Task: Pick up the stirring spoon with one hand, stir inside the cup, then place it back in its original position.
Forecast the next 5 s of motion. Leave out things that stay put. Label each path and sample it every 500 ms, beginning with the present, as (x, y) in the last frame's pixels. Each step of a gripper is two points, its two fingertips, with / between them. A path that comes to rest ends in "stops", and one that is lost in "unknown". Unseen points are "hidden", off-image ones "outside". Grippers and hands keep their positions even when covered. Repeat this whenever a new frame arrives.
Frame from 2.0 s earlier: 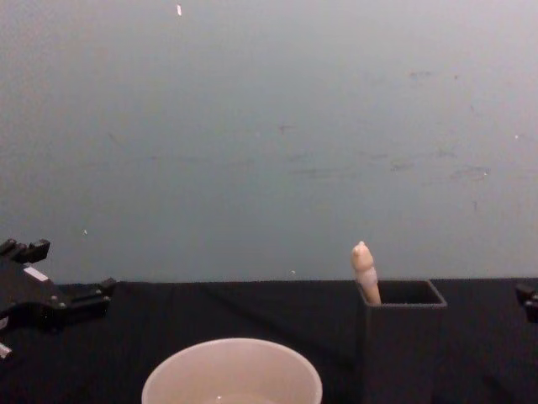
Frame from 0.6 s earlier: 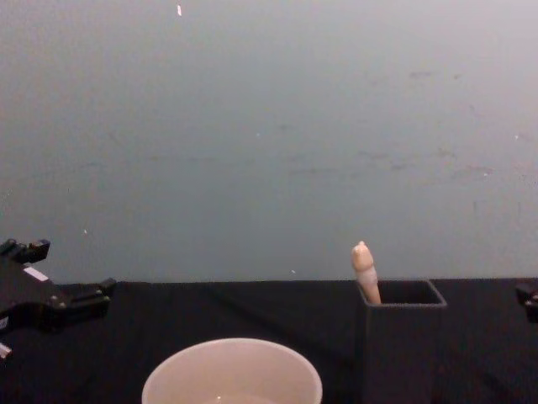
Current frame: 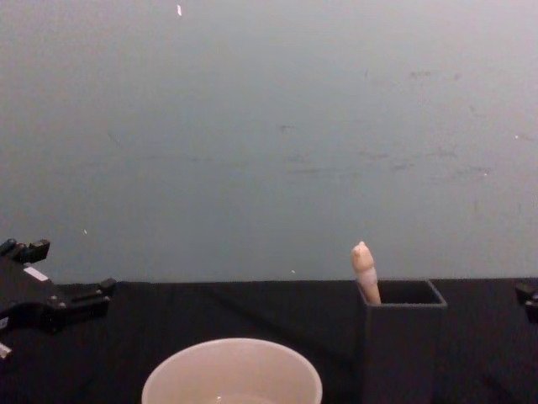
wooden-handled spoon: (382, 329) (382, 329) (382, 329) (382, 329) (382, 329) (382, 329) (382, 329) (382, 329) (383, 328) (384, 316) (390, 264)
robot's right gripper: (525, 292)/outside (523, 290)/outside (486, 238)/outside (416, 262)/(470, 232) (357, 283)/(412, 255) (328, 282)/(383, 255) (326, 280)/(381, 253) (333, 276)/(373, 257) (348, 269)/(363, 262) (350, 268)/(363, 263) (367, 198)/(380, 194)

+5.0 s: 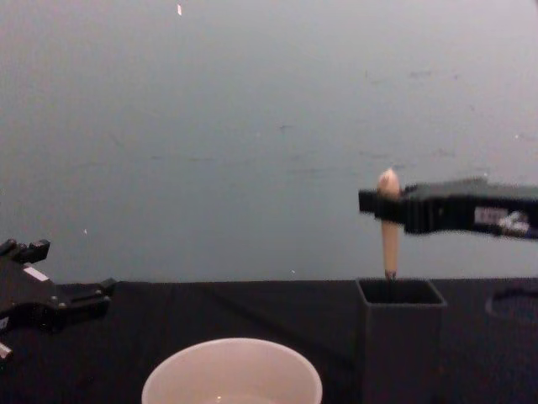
wooden-handled spoon: (390, 264) (386, 164) (298, 180) (247, 276) (231, 319) (239, 325) (243, 336) (242, 353) (236, 358) (233, 344) (264, 340)
robot's right gripper: (367, 198)/(380, 194) (375, 88)/(389, 87) (285, 102)/(299, 100) (223, 203)/(238, 198) (214, 254)/(230, 247) (224, 261)/(239, 254) (249, 263)/(263, 256) (250, 276)/(265, 269) (217, 287)/(232, 278) (221, 274)/(236, 267) (256, 274)/(270, 267)

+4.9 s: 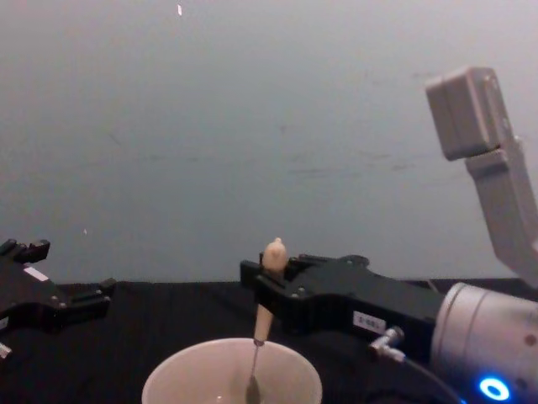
wooden-handled spoon: (261, 335) (275, 358) (242, 370) (219, 358) (242, 329) (268, 333) (273, 352) (244, 363) (230, 345) (234, 330) (245, 320)
robot's right gripper: (249, 270)/(264, 264) (264, 289)/(278, 281) (236, 302)/(251, 293) (207, 286)/(223, 278) (231, 264)/(246, 257) (260, 266)/(274, 260) (268, 280)/(282, 273) (232, 290)/(248, 281) (209, 277)/(224, 269) (235, 266)/(250, 259) (253, 263)/(267, 256)

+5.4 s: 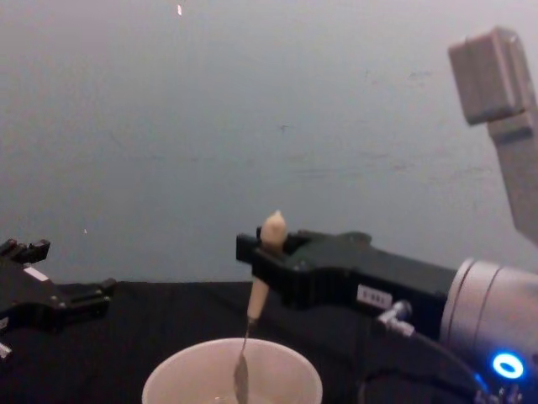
wooden-handled spoon: (255, 313) (313, 221) (372, 155) (419, 196) (413, 248) (401, 304) (395, 328) (390, 334) (380, 338) stops
robot's right gripper: (246, 241)/(261, 235) (289, 110)/(304, 109) (383, 73)/(398, 72) (422, 125)/(436, 122) (409, 184)/(423, 180) (390, 248)/(404, 243) (383, 274)/(397, 268) (378, 276)/(400, 265) (363, 283)/(413, 259) (355, 278)/(416, 250) (395, 170)/(459, 158)

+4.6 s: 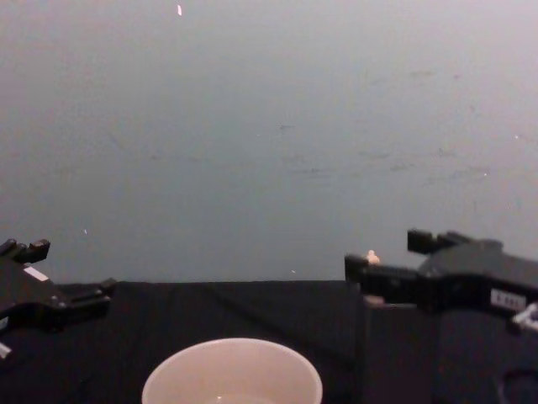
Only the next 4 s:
robot's right gripper: (352, 265)/(413, 238) (416, 170)/(484, 157) (452, 277)/(521, 257) (448, 308)/(516, 285) stops

